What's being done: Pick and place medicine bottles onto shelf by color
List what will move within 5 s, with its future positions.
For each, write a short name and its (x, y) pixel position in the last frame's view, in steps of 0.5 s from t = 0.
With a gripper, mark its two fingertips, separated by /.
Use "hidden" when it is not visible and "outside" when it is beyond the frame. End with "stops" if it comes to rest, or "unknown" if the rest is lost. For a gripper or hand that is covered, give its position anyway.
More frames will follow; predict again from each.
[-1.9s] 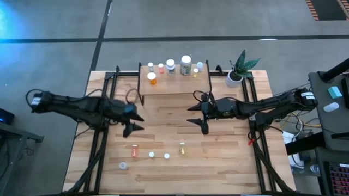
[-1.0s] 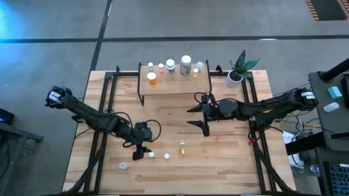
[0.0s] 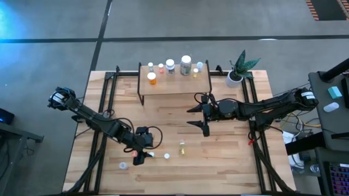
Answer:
robot's left gripper: (153, 148)/(152, 157) (152, 148)/(151, 157) (153, 151)/(152, 160) (153, 152)/(152, 159) (153, 153)/(152, 158) (153, 153)/(152, 158) (153, 150)/(153, 155) (152, 139)/(152, 144) (156, 137)/(155, 142) (156, 131)/(155, 136) (151, 128)/(151, 133)

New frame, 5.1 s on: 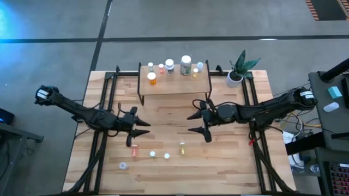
robot's left gripper: (150, 126)/(150, 131) (147, 123)/(146, 128) (143, 119)/(142, 124) (144, 120)/(143, 125) (144, 120)/(143, 125) (144, 121)/(144, 126) stops
robot's right gripper: (188, 128)/(187, 119) (184, 135)/(183, 126) (183, 145)/(181, 135) (180, 147)/(178, 138) (171, 161)/(169, 152) (166, 160)/(166, 151) (166, 159)/(166, 151) (166, 160)/(166, 151) (166, 160)/(166, 151) (165, 158)/(165, 151) (165, 157)/(165, 152)

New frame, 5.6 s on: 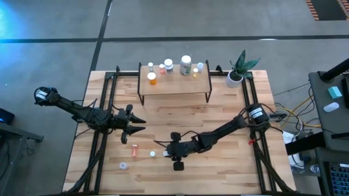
small pink bottle with white cap: (166, 154) (170, 137) (174, 119) (186, 95) (197, 80) (200, 83) stops
robot's right gripper: (164, 155)/(164, 152) (165, 142)/(165, 138) (169, 121)/(169, 117) (186, 93)/(188, 90) (194, 79)/(196, 76) (197, 84)/(199, 81) (198, 82)/(201, 79) (197, 82)/(201, 77) (199, 78)/(204, 72) (200, 84)/(204, 76) (197, 104)/(199, 94)

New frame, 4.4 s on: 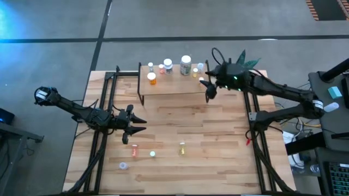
robot's left gripper: (146, 123)/(146, 127) (147, 121)/(146, 126) (151, 124)/(150, 129) (151, 124)/(151, 129) (151, 124)/(150, 129) (150, 123)/(150, 129) (152, 128)/(152, 133) (155, 131)/(155, 139) (156, 135)/(155, 143) (154, 142)/(153, 150) (155, 148)/(155, 158)
robot's right gripper: (200, 81)/(205, 73) (198, 101)/(199, 92) (198, 113)/(198, 103) (197, 121)/(197, 111) (195, 122)/(194, 112) (194, 124)/(194, 114) stops

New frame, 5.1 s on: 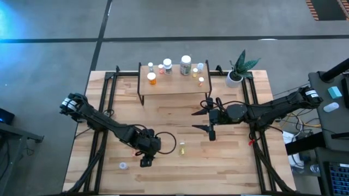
robot's left gripper: (155, 148)/(155, 158) (154, 148)/(153, 158) (155, 149)/(155, 158) (154, 151)/(154, 157) (153, 151)/(153, 156) (154, 150)/(154, 156) (153, 150)/(153, 155) (153, 149)/(153, 153) (153, 145)/(153, 149) (155, 116)/(155, 119) (154, 92)/(155, 96)

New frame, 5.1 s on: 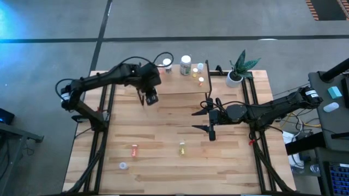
robot's left gripper: (154, 91)/(155, 94) (148, 84)/(150, 87) (148, 85)/(150, 89) (145, 84)/(148, 88) (140, 81)/(143, 86) (134, 82)/(137, 86) (130, 120)/(132, 124) (128, 139)/(132, 143) (133, 143)/(136, 148) (129, 142)/(135, 148) (131, 149)/(138, 153)

